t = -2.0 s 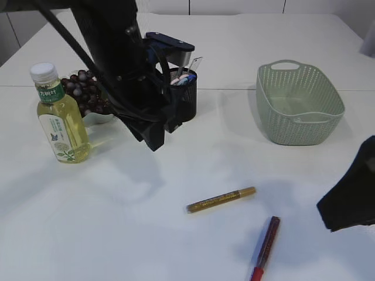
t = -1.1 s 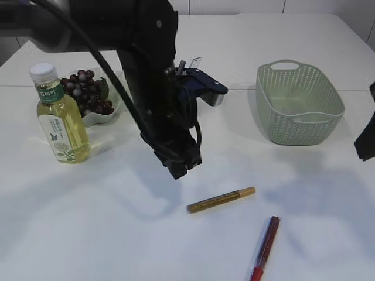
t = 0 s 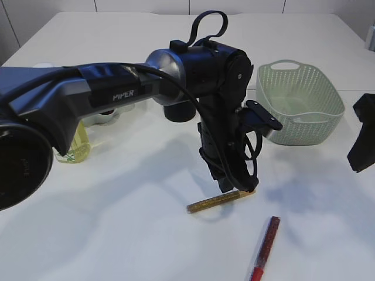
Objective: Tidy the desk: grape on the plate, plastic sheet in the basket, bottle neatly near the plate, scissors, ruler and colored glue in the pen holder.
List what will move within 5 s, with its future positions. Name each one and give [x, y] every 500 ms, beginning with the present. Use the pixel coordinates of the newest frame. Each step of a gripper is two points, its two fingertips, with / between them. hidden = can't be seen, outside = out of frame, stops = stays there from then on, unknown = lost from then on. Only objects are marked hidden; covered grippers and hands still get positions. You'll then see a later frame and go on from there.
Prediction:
gold glitter glue pen: [221, 200] [221, 200] [221, 200] [221, 200] [221, 200] [221, 200] [221, 200] [221, 199] [199, 169] [182, 160] [162, 152]
robot's left gripper: [224, 179]/[230, 189] [229, 185]/[236, 195] [230, 189]/[237, 199] [228, 194]/[235, 204] [226, 194]/[233, 204] [225, 196]/[232, 206] [224, 197]/[229, 205] [225, 199]/[227, 202] [206, 170]/[210, 172] [197, 147]/[201, 149] [165, 157]/[169, 159]
robot's right gripper: [357, 165]/outside [357, 165]/outside [357, 165]/outside [357, 165]/outside [357, 164]/outside [357, 165]/outside [356, 160]/outside [355, 146]/outside stops

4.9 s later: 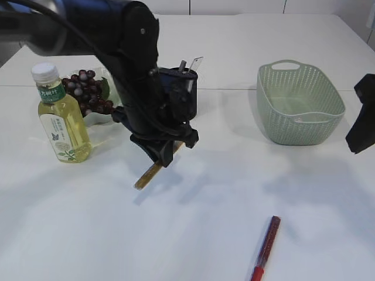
gold glitter glue pen: [160, 163] [170, 95] [172, 46] [176, 31] [180, 44] [178, 52] [173, 53] [174, 84] [174, 89] stops
robot's left gripper: [166, 162]/[170, 164] [172, 101]/[177, 102] [178, 48]/[182, 49] [179, 24]/[183, 25] [186, 43]/[190, 44] [179, 48]/[183, 49] [177, 50]/[181, 51] [175, 52]/[183, 53] [172, 52]/[185, 53] [152, 28]/[165, 29] [92, 52]/[108, 54]
robot's right gripper: [355, 146]/outside [355, 146]/outside [355, 146]/outside [355, 146]/outside [355, 146]/outside [355, 146]/outside [355, 146]/outside [355, 146]/outside [355, 146]/outside [355, 146]/outside [345, 143]/[374, 148]

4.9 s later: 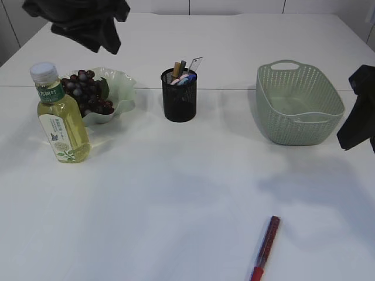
robot's left gripper: [104, 47]/[119, 48] [71, 54]/[86, 56] [59, 36]/[74, 37] [62, 37]/[78, 38] stops
robot's right gripper: [345, 143]/[374, 148] [349, 149]/outside [345, 184]/outside [354, 192]/outside [354, 212]/[352, 183] [329, 221]/[342, 203] [304, 203]/[338, 207] [270, 204]/[302, 213] [258, 212]/[287, 220] [261, 220]/[290, 229] [259, 224]/[288, 233]

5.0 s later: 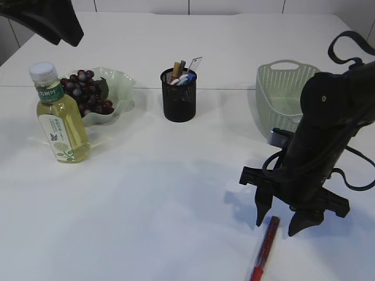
red glitter glue pen: [265, 252] [265, 252] [265, 252] [266, 252] [271, 254] [269, 254] [265, 253] [262, 253] [247, 252] [226, 224] [201, 184]
robot's left gripper: [63, 37]/[79, 39] [63, 37]/[79, 39] [63, 37]/[79, 39] [64, 38]/[79, 39] [64, 38]/[79, 39] [64, 38]/[79, 39] [64, 38]/[79, 39] [64, 38]/[79, 39] [64, 38]/[79, 39] [63, 38]/[79, 39] [53, 34]/[67, 38]
robot's right gripper: [258, 224]/[288, 234] [260, 234]/[289, 244] [260, 236]/[289, 245] [259, 239]/[287, 248] [267, 242]/[279, 246] [264, 240]/[274, 244] [262, 237]/[272, 240] [262, 238]/[272, 241] [257, 247]/[268, 250] [223, 207]/[232, 212] [202, 173]/[212, 178]

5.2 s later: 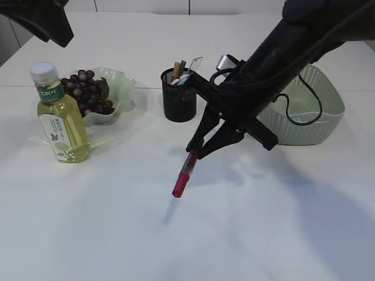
red glitter glue pen: [189, 166] [176, 130] [163, 94] [159, 54] [157, 22] [156, 2] stops
robot's left gripper: [53, 34]/[67, 38] [54, 33]/[67, 39] [58, 52]/[70, 58] [71, 49]/[83, 56] [72, 61]/[85, 68] [99, 63]/[114, 70] [91, 21]/[107, 26] [131, 23]/[152, 30] [133, 20]/[161, 27] outside/[173, 3] outside/[178, 0]
robot's right gripper: [190, 152]/[199, 158] [176, 123]/[183, 132] [160, 92]/[166, 103] [164, 49]/[167, 62] [161, 21]/[161, 34] [161, 4]/[161, 17] stops

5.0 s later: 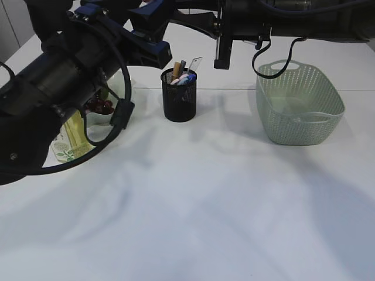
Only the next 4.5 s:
red glitter glue pen: [156, 2] [156, 2] [156, 2] [156, 2] [156, 2] [157, 2] [158, 3] [163, 6] [163, 7] [158, 11]
robot's left gripper: outside/[178, 0] outside outside outside outside outside outside outside/[170, 1] outside/[170, 1] [158, 1]/[166, 3]
robot's right gripper: [164, 5]/[163, 18] [164, 5]/[163, 18] [163, 5]/[162, 18] [163, 5]/[162, 18] [163, 5]/[163, 18] [164, 5]/[164, 18] [164, 5]/[164, 18] [164, 1]/[164, 23] outside/[164, 25] outside/[172, 26]

